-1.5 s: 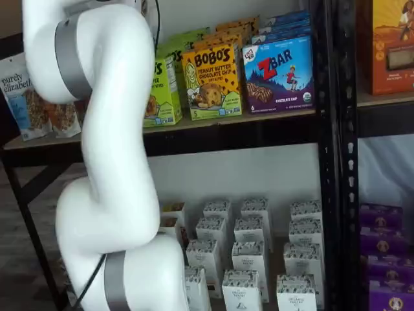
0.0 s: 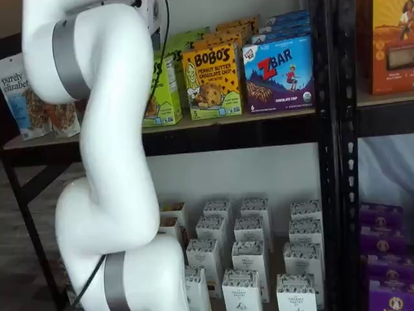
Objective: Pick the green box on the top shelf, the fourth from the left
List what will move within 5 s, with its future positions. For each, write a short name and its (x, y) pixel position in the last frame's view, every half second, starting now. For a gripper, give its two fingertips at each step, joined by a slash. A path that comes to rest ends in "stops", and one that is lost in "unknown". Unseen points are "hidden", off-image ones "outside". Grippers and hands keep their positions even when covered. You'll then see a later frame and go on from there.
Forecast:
white gripper with black fingers: (140, 70)/(153, 64) (142, 77)/(156, 70) (143, 83)/(156, 77) (142, 90)/(155, 83) (142, 91)/(154, 85) (142, 91)/(151, 85) (142, 91)/(149, 86) (142, 90)/(149, 85) (142, 89)/(149, 84) (142, 88)/(148, 83) (141, 86)/(148, 81)

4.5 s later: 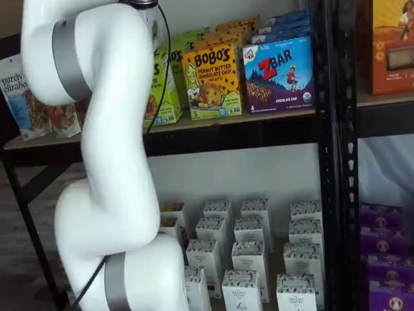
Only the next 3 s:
green Bobo's oat bites box: (148, 90) (147, 89) (148, 89) (149, 90) (149, 94) (150, 99) (151, 102)
white gripper with black fingers: (142, 88)/(148, 83) (141, 86)/(148, 81) (142, 85)/(148, 80) (143, 86)/(149, 81) (144, 89)/(150, 84) (146, 93)/(152, 87) (147, 96)/(153, 90)

